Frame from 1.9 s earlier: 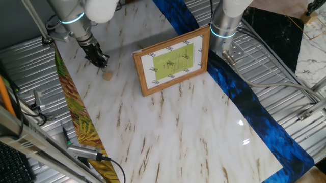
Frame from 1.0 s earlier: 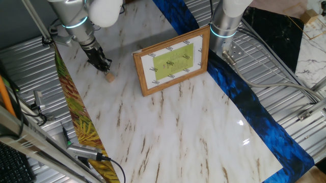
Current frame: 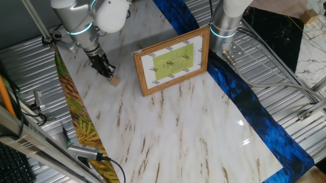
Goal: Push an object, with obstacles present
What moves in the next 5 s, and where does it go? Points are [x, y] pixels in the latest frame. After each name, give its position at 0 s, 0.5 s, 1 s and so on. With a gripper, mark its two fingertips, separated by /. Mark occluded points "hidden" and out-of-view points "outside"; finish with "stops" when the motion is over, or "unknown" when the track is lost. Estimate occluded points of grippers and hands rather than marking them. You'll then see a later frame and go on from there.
small wooden cube: [115, 82] [115, 82] [115, 82] [115, 82] [115, 82] [115, 83] [114, 84] [113, 89] [112, 91] stops
gripper: [111, 81]/[111, 81] [109, 78]/[109, 78] [110, 76]/[110, 76] [114, 76]/[109, 75] [115, 75]/[112, 74] [116, 78]/[113, 77] [118, 81]/[115, 81] [118, 87]/[118, 87] [118, 90]/[118, 90] [119, 88]/[119, 88] [115, 82]/[115, 82]

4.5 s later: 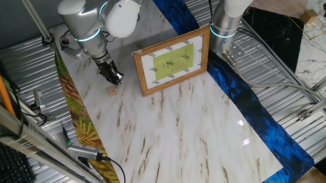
small wooden cube: [112, 91] [112, 91] [112, 91] [112, 91] [112, 91] [113, 93] [118, 98] [123, 102] [126, 103] stops
gripper: [119, 88]/[119, 88] [115, 82]/[115, 82] [110, 76]/[110, 76] [110, 76]/[110, 76] [109, 82]/[109, 82] [110, 89]/[110, 89] [114, 96]/[114, 96] [119, 102]/[119, 102] [120, 103]/[120, 103] [116, 95]/[116, 95] [116, 93]/[116, 93]

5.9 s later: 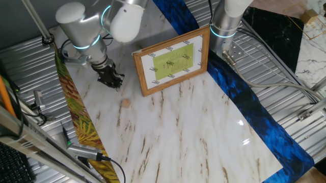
small wooden cube: [126, 103] [126, 103] [132, 107] [138, 108] [142, 109] [143, 108] [143, 108] [143, 108] [143, 108] [143, 108] [146, 110]
gripper: [118, 91]/[118, 91] [122, 98]/[122, 98] [127, 107]/[127, 107] [134, 112]/[134, 112] [139, 113]/[139, 113] [138, 113]/[138, 113] [133, 108]/[133, 108] [132, 108]/[132, 108] [132, 107]/[132, 107] [135, 106]/[135, 106] [140, 108]/[140, 108]

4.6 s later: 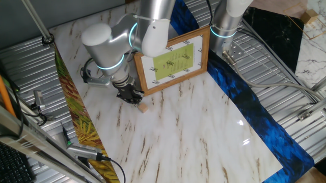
small wooden cube: [143, 108] [147, 110] [151, 113] [156, 115] [160, 117] stops
gripper: [136, 106]/[136, 106] [142, 109]/[142, 109] [148, 112]/[148, 112] [155, 117]/[155, 117] [155, 117]/[155, 117] [153, 116]/[153, 116] stops

